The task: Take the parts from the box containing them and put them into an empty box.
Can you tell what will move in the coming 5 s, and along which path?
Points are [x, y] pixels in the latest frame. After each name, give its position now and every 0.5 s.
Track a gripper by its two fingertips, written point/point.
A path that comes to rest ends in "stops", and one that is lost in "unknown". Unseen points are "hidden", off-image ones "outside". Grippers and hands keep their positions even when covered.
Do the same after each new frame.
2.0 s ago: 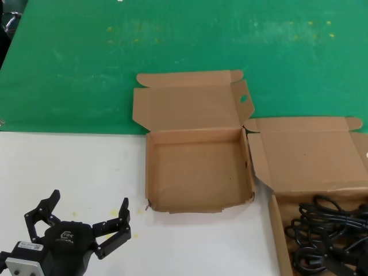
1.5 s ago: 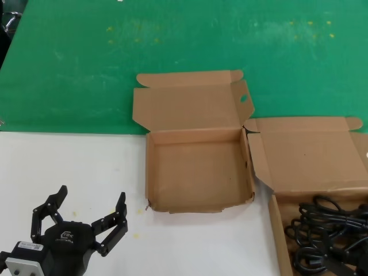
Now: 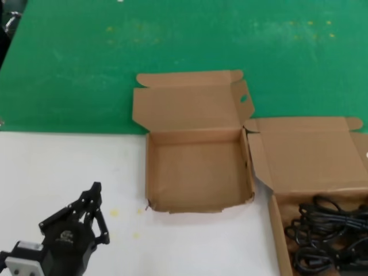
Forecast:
black coiled power cord: [339, 217] [339, 217] [339, 217] [339, 217] [339, 217] [339, 218] [339, 216] [329, 196] [312, 166] [249, 144] [221, 142]
right gripper: [318, 244]/[367, 205] [325, 244]/[357, 195] [333, 245]/[346, 186] [335, 242]/[339, 186] [334, 238]/[333, 193] [335, 229]/[333, 203] [335, 220]/[335, 209] [324, 200]/[324, 192] [306, 170]/[307, 162] [242, 147]/[244, 140] [214, 145]/[214, 139]

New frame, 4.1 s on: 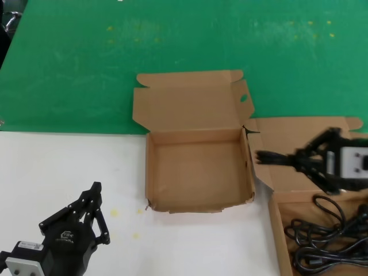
black coiled power cord: [299, 160] [237, 140] [217, 143] [202, 147] [202, 158] [201, 167] [200, 171] stops
left gripper: [95, 183]/[99, 183] [95, 183]/[99, 183] [95, 183]/[99, 183] [95, 183]/[99, 183] [95, 183]/[99, 183] [95, 183]/[99, 183] [95, 183]/[99, 183] [95, 183]/[99, 183] [95, 183]/[99, 183] [91, 183]/[103, 184] [84, 183]/[108, 186]
right gripper: [292, 164]/[293, 156] [230, 143]/[231, 136] [210, 146]/[210, 139] [194, 150]/[194, 144] [195, 159]/[195, 149] [196, 164]/[197, 140] [201, 161]/[206, 115] [231, 141]/[256, 78] [264, 121]/[320, 67] [280, 118]/[349, 77] [282, 125]/[352, 88]

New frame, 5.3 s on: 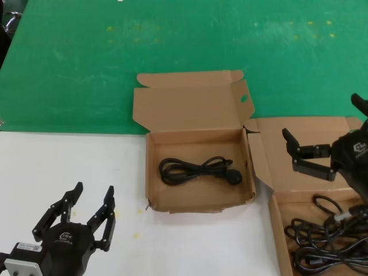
left gripper: [80, 183]/[111, 187] [64, 188]/[119, 195] [53, 194]/[121, 201] [50, 197]/[120, 204] stops
right gripper: [284, 129]/[354, 95] [292, 150]/[360, 124] [301, 172]/[367, 154] [312, 199]/[367, 183] [319, 216]/[367, 202] [322, 225]/[367, 210] stops

